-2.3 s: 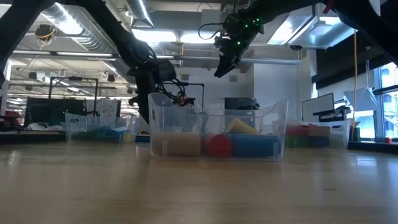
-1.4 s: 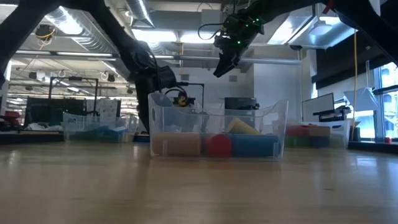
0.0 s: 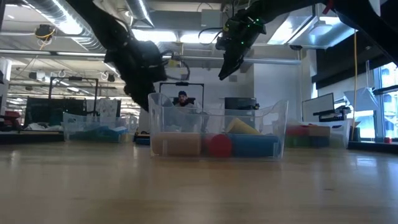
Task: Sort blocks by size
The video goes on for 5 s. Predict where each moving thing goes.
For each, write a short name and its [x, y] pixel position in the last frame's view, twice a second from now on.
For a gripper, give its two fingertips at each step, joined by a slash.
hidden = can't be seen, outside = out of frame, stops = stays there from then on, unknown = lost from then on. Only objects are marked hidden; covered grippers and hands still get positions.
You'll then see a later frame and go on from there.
small flat blue block: [145, 141] [145, 141] [144, 141] [147, 143] [152, 143] [152, 143] [152, 139] [146, 116] [129, 88] [120, 97] [113, 130]
robot's left gripper: [161, 117]/[160, 117] [155, 135]/[150, 137] [151, 142]/[148, 143] [156, 142]/[156, 142] [157, 144]/[157, 143] [159, 150]/[158, 151] [158, 150]/[158, 151] [156, 117]/[156, 117] [127, 89]/[131, 90] [121, 90]/[127, 92] [134, 78]/[139, 79]

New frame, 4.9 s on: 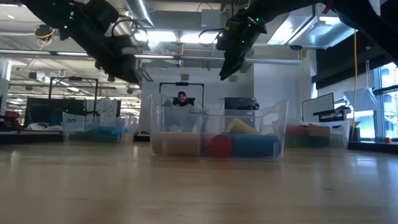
robot's left gripper: [132, 82]/[137, 83] [146, 75]/[147, 74] [148, 77]/[148, 77] [146, 79]/[146, 79] [142, 76]/[141, 76] [127, 66]/[126, 66] [124, 55]/[124, 54] [122, 60]/[122, 59] [116, 74]/[116, 73] [109, 68]/[108, 67] [109, 68]/[108, 68]
robot's right gripper: [220, 76]/[222, 80] [228, 54]/[228, 56] [243, 61]/[243, 61] [266, 59]/[266, 59] [273, 68]/[273, 68] [299, 55]/[299, 55] [306, 67]/[306, 67] stops

